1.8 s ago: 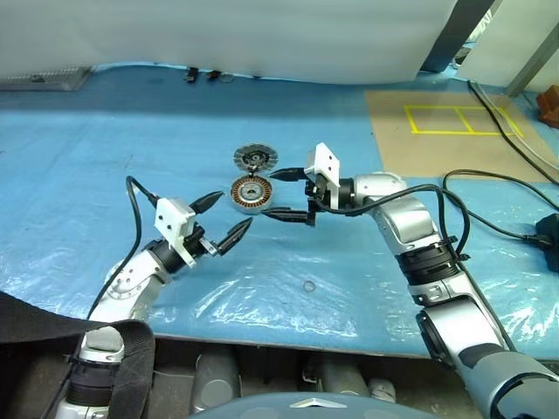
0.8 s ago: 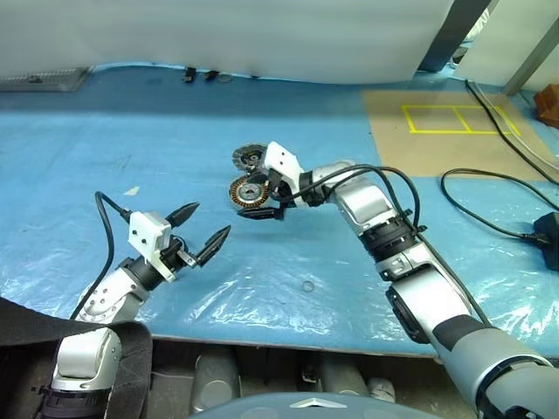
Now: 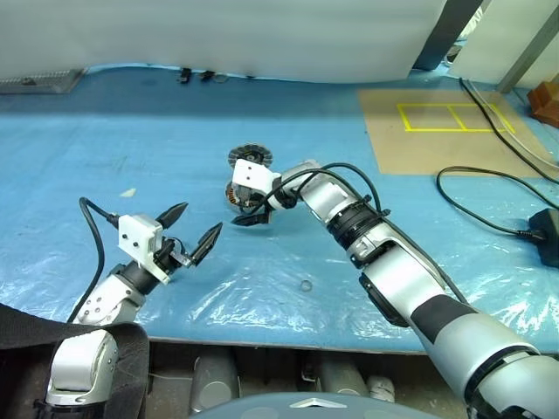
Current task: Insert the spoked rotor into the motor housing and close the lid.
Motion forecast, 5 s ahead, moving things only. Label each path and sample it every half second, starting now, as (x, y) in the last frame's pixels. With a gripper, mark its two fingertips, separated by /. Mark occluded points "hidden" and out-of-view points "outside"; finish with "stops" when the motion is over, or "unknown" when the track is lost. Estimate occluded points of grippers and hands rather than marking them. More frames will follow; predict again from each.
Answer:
motor housing with copper windings: (246, 195) (246, 195) (246, 195) (246, 195) (245, 198) (244, 212) (244, 229) stops
round gray motor lid: (250, 157) (251, 157) (250, 157) (250, 158) (244, 162) (241, 174) (238, 190) stops
left gripper: (189, 203)/(223, 222) (190, 202)/(224, 221) (189, 205)/(222, 224) (190, 203)/(223, 222) (188, 198)/(222, 217) (192, 203)/(225, 224) (198, 210)/(229, 235) (200, 209)/(229, 234) (211, 213)/(239, 244) (211, 218)/(239, 248) (211, 223)/(238, 253)
right gripper: (238, 187)/(231, 222) (241, 185)/(234, 218) (245, 181)/(238, 214) (244, 189)/(237, 223) (244, 194)/(239, 219) (244, 208)/(241, 229) (243, 224)/(241, 262) (247, 210)/(245, 248) (275, 202)/(268, 238) (283, 224)/(279, 263) (291, 247)/(289, 288)

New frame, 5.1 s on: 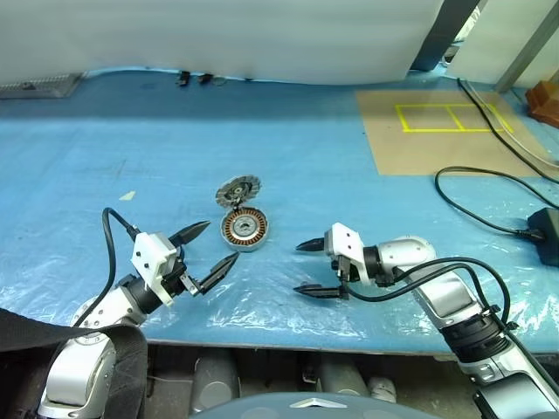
small metal ring: (305, 286) (305, 286) (305, 286) (306, 287) (307, 284) (308, 280) (303, 273) (259, 216) (247, 220) (245, 225) (245, 226)
left gripper: (211, 221)/(239, 252) (218, 224)/(247, 254) (216, 228)/(245, 258) (216, 227)/(245, 257) (216, 224)/(245, 255) (216, 223)/(245, 253) (216, 216)/(244, 248) (203, 223)/(233, 251) (200, 224)/(231, 251) stops
right gripper: (295, 248)/(293, 289) (308, 251)/(307, 292) (301, 258)/(302, 300) (301, 265)/(302, 301) (302, 270)/(304, 293) (302, 270)/(304, 288) (300, 265)/(301, 279) (259, 209)/(259, 223) (247, 216)/(246, 224) (244, 221)/(243, 229) (244, 222)/(243, 230)

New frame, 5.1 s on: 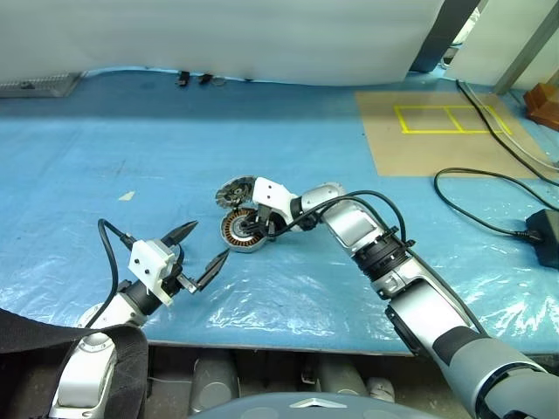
left gripper: (198, 221)/(230, 248) (198, 220)/(230, 247) (201, 217)/(231, 244) (203, 219)/(233, 246) (202, 219)/(232, 246) (202, 217)/(232, 245) (202, 216)/(232, 244) (202, 216)/(231, 244) (203, 215)/(231, 243) (195, 218)/(224, 244) (168, 225)/(187, 242)

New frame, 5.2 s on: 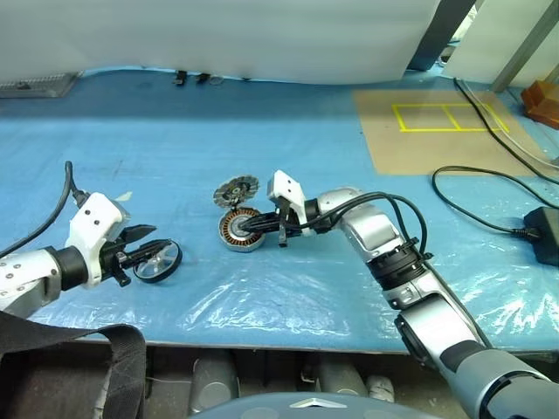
motor housing with copper windings: (243, 230) (243, 230) (243, 230) (243, 230) (244, 229) (247, 229) (246, 229) (249, 228) (253, 226) stops
round gray motor lid: (237, 191) (237, 191) (237, 191) (237, 191) (238, 191) (240, 190) (240, 190) (242, 189) stops
spoked rotor: (158, 261) (158, 261) (158, 261) (158, 261) (161, 261) (169, 258) (203, 237) (225, 223) (241, 211) (248, 213) (250, 215)
left gripper: (157, 228)/(172, 241) (148, 233)/(159, 246) (148, 239)/(157, 250) (152, 248)/(159, 256) (161, 257)/(165, 262) (168, 256)/(172, 260) (204, 234)/(206, 238) (225, 220)/(227, 224) (241, 208)/(242, 213) (247, 210)/(249, 214) (250, 211)/(252, 216)
right gripper: (238, 224)/(238, 228) (228, 226)/(228, 230) (221, 228)/(221, 232) (218, 230)/(218, 233) (218, 229)/(218, 233) (222, 224)/(222, 228) (259, 211)/(259, 215) (271, 209)/(271, 212) stops

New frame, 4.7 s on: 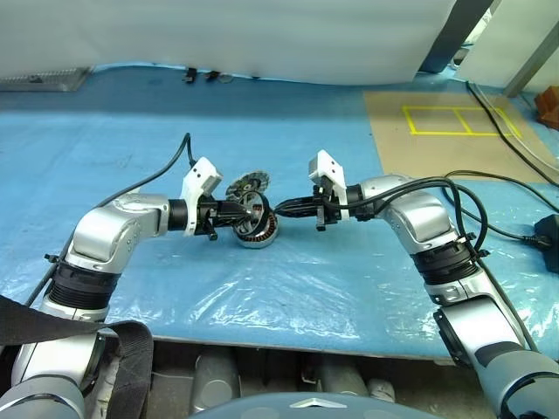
motor housing with copper windings: (255, 226) (254, 225) (253, 223) (255, 221) (255, 221) (255, 221) (256, 221) (257, 221) (260, 216) stops
spoked rotor: (251, 215) (250, 216) (252, 216) (254, 216) (255, 216) (255, 216) (256, 216) (257, 216) (260, 212) stops
left gripper: (251, 210)/(252, 215) (249, 212)/(251, 217) (250, 203)/(257, 217) (248, 210)/(254, 220) (250, 208)/(253, 211) (255, 202)/(258, 206) (261, 204)/(263, 208) (274, 212)/(276, 215) (283, 206)/(285, 210) (266, 207)/(268, 211) (258, 207)/(261, 210)
right gripper: (273, 209)/(273, 212) (271, 207)/(271, 211) (268, 206)/(268, 210) (263, 204)/(263, 207) (258, 201)/(258, 205) (259, 201)/(259, 204) (262, 200)/(262, 204) (268, 200)/(268, 203) (270, 198)/(270, 202) (266, 194)/(266, 197) (267, 191)/(267, 194)

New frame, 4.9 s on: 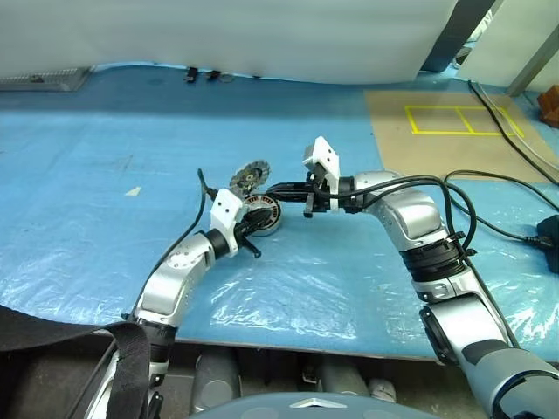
round gray motor lid: (250, 177) (252, 177) (250, 177) (256, 181) (263, 197) (263, 205) (262, 205) (260, 207) (256, 208) (252, 210) (250, 212)
left gripper: (270, 209)/(273, 213) (212, 195)/(215, 198) (239, 160)/(242, 164) (268, 164)/(270, 168) (281, 203)/(282, 206) (270, 187)/(272, 190) (237, 206)/(239, 209) (219, 217)/(221, 221) stops
right gripper: (266, 190)/(266, 194) (274, 194)/(274, 197) (282, 219)/(282, 222) (289, 226)/(289, 230) (293, 206)/(293, 209) (278, 179)/(278, 183) (266, 179)/(256, 197) (258, 186)/(245, 210) (250, 190)/(239, 213) (246, 193)/(234, 215) (244, 196)/(232, 217)

